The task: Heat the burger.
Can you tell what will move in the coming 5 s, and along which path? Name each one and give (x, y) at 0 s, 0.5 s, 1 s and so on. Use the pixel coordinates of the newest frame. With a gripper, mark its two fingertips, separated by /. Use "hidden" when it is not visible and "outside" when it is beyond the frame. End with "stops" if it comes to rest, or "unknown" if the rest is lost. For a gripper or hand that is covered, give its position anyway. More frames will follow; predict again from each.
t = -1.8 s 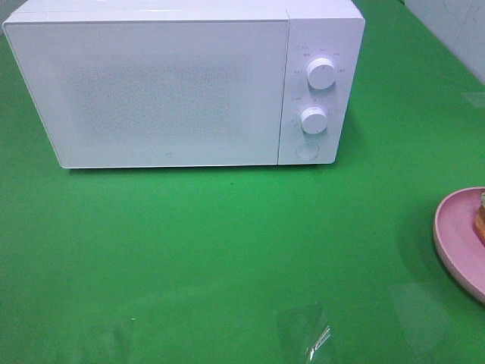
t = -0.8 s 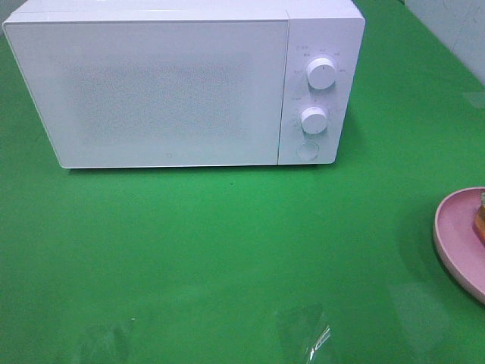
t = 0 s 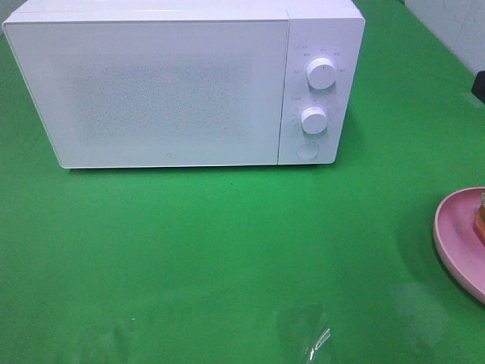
black robot gripper: outside (440, 79)/(449, 76) (385, 107)/(394, 105) (342, 133)/(351, 131) (332, 151)/(338, 155) (339, 162)/(341, 172) (336, 165)/(338, 172) (331, 161)/(333, 168) (321, 159)/(323, 166) (315, 154)/(317, 161) (308, 150)/(310, 156)

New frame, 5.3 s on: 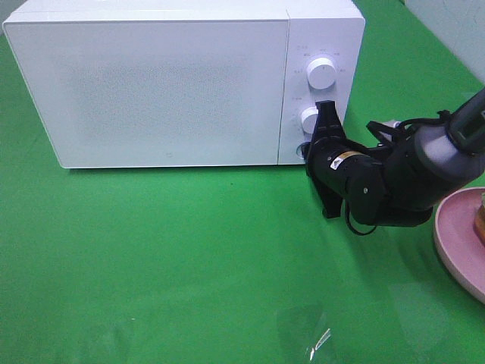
white microwave door: (155, 94) (145, 111) (134, 128) (121, 145) (97, 164) stops
black robot gripper: (305, 147)/(306, 153) (303, 147)/(305, 153) (302, 147)/(303, 153) (301, 147)/(303, 153) (303, 146)/(305, 152) (306, 150)/(308, 156) (309, 160)/(311, 165) (324, 175)/(328, 181) (352, 217)/(359, 221) (392, 229)/(421, 256) (405, 227)/(440, 267)

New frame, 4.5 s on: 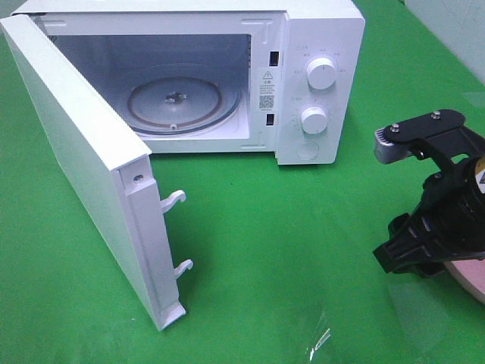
black robot gripper: (392, 229)/(421, 256) (405, 227)/(440, 267) (426, 224)/(458, 258) (413, 262)/(449, 244) (413, 264)/(450, 247) (424, 265)/(451, 250) (437, 265)/(453, 254) (444, 265)/(457, 254) (465, 264)/(475, 252) (479, 257)/(483, 245) (483, 254)/(483, 241)

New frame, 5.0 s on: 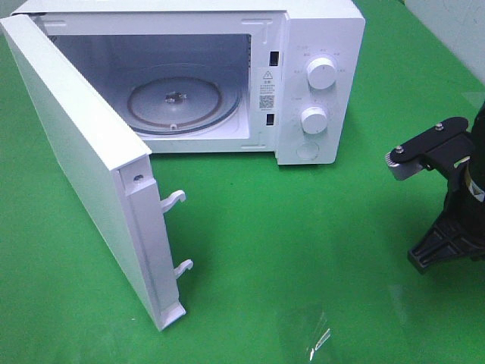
pink plate: hidden (483, 224) (480, 232) (449, 223) (407, 205) (388, 200) (370, 197) (335, 188) (304, 182) (299, 182) (291, 183)
burger with lettuce: hidden hidden (477, 193) (443, 187) (399, 172) (372, 166) (346, 162) (307, 155) (274, 147) (266, 151) (256, 156)
black robot gripper: (483, 254)/(483, 241) (483, 260)/(483, 246) (479, 253)/(482, 234) (473, 228)/(478, 208) (443, 211)/(448, 191) (424, 203)/(427, 183) (407, 195)/(408, 175) (375, 183)/(373, 164) (349, 168)/(345, 150) (346, 164)/(342, 146) (342, 162)/(339, 145)

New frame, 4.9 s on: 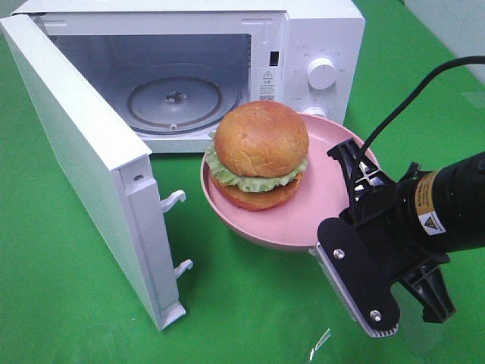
pink plate: (293, 182) (284, 185) (275, 184) (269, 177) (258, 172) (237, 164) (214, 155) (196, 143) (187, 133) (180, 121) (174, 107)
burger with lettuce: (258, 155) (250, 160) (239, 160) (235, 154) (226, 149) (205, 142) (180, 134) (166, 123) (158, 111) (153, 97) (151, 81)
black robot gripper: (343, 162)/(339, 145) (340, 162)/(336, 145) (334, 160)/(329, 143) (326, 145)/(321, 128) (311, 137)/(305, 120) (282, 128)/(277, 113) (249, 120)/(245, 105) (229, 109)/(224, 96) (216, 100)/(211, 87) (208, 89)/(204, 76) (200, 80)/(197, 67)

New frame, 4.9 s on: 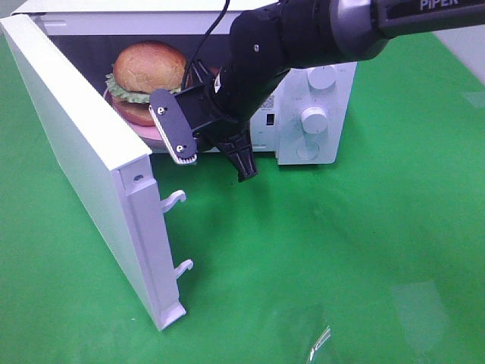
pink plate: (173, 108) (178, 101) stops
burger with lettuce: (149, 83) (157, 76) (162, 77) stops
black robot gripper: (199, 78)/(196, 65) (204, 88)/(202, 76) (208, 96)/(206, 84) (208, 110)/(207, 85) (209, 121)/(209, 85) (211, 128)/(213, 85) (222, 139)/(227, 90) (242, 155)/(256, 106) (274, 168)/(305, 125) (339, 202)/(371, 163) (404, 232)/(453, 180)

